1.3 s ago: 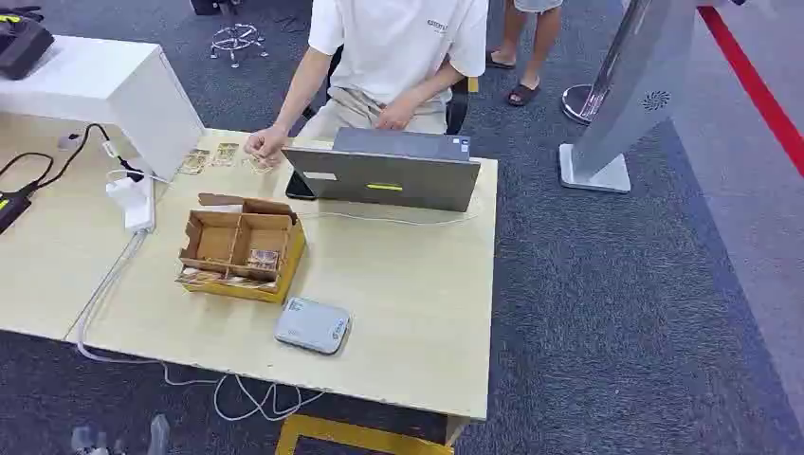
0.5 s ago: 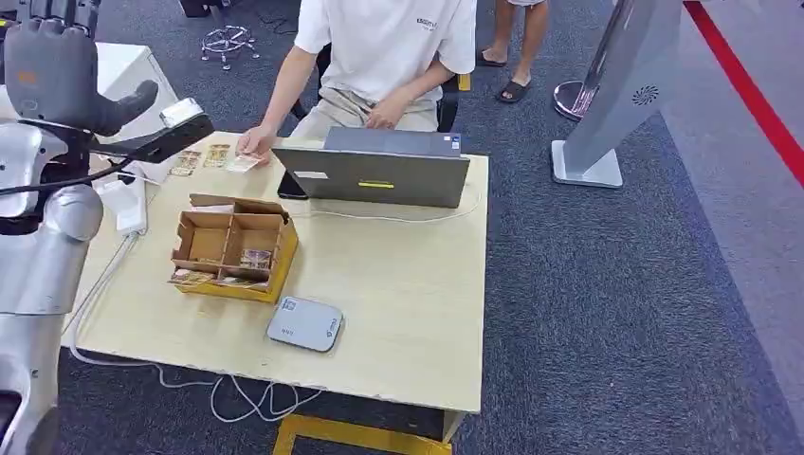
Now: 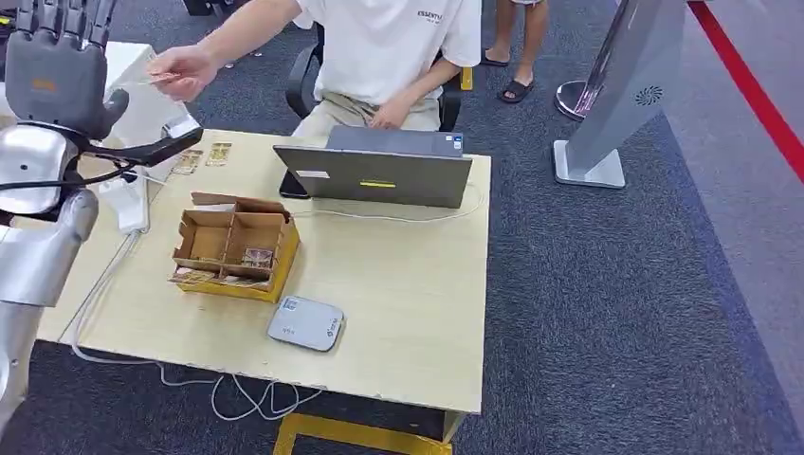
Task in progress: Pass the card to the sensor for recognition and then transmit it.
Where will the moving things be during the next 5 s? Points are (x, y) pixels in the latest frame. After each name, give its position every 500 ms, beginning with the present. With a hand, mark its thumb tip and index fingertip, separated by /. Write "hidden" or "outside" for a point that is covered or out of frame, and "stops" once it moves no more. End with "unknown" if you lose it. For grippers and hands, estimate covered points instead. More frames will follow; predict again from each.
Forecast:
gold printed card: (146, 80) (180, 105) (214, 129) (247, 153) (288, 242) (313, 299) (308, 259) (261, 140) (246, 124) (254, 142) (264, 165)
grey five-fingered robot hand: (123, 93)/(111, 0) (161, 116)/(152, 49) (199, 138)/(193, 98) (236, 161)/(235, 147) (282, 245)/(285, 230) (311, 298)/(316, 284) (304, 261)/(308, 248) (254, 147)/(254, 131) (240, 144)/(244, 91) (262, 202)/(271, 126) (290, 285)/(304, 216)
human hand on the left: (151, 70)/(152, 79) (222, 82)/(225, 94) (294, 93)/(299, 109) (366, 104)/(372, 123) (367, 97)/(374, 116) (369, 93)/(376, 112) (363, 102)/(365, 118) (361, 114)/(356, 127) (365, 115)/(361, 127) (364, 117)/(359, 128) (355, 117)/(349, 128)
human hand on the right: (374, 116)/(371, 129) (370, 111)/(366, 123) (366, 106)/(361, 117) (362, 101)/(356, 111) (361, 96)/(353, 109) (362, 94)/(352, 108) (336, 89)/(330, 102) (269, 73)/(256, 92) (251, 100)/(246, 114) (256, 127)/(256, 131) (280, 128)/(272, 127)

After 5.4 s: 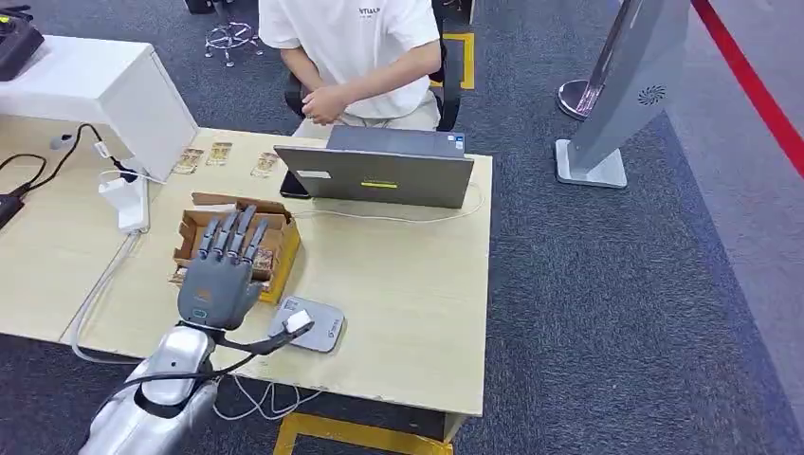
gold printed card: hidden hidden (246, 283) (246, 283) (246, 283) (246, 283) (247, 280) (254, 271) (273, 234) (297, 180) (251, 112)
grey five-fingered robot hand: (259, 287)/(265, 221) (245, 291)/(251, 228) (237, 295)/(243, 231) (237, 296)/(245, 232) (237, 298)/(246, 233) (239, 288)/(245, 246) (240, 280)/(242, 261) (247, 275)/(246, 261) (262, 245)/(260, 231) (280, 201)/(276, 187) (244, 124)/(244, 111)
human hand on the right: (304, 99)/(303, 112) (313, 97)/(312, 110) (317, 97)/(318, 109) (316, 99)/(317, 112) (315, 102)/(317, 114) (316, 102)/(317, 115) (317, 102)/(317, 116) (308, 93)/(308, 107) (310, 95)/(309, 123) (323, 109)/(322, 158) (261, 107)/(242, 88)

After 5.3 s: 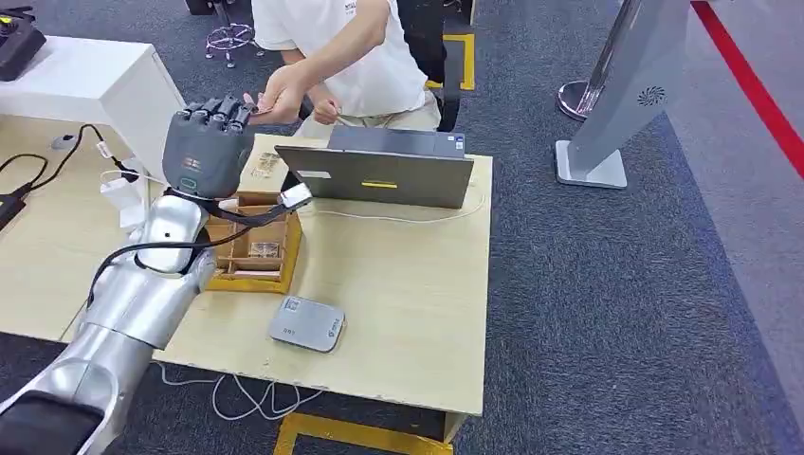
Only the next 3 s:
gold printed card: (249, 114) hidden (210, 173) (204, 171) (199, 170) hidden hidden
grey five-fingered robot hand: (247, 132)/(249, 108) (245, 175)/(242, 99) (121, 201)/(73, 126) outside outside outside outside
human hand on the right: (259, 108)/(246, 118) (247, 157)/(230, 175) (226, 171)/(217, 201) (221, 170)/(222, 192) (219, 182)/(225, 198) (235, 247)/(228, 266) (245, 280)/(230, 300)

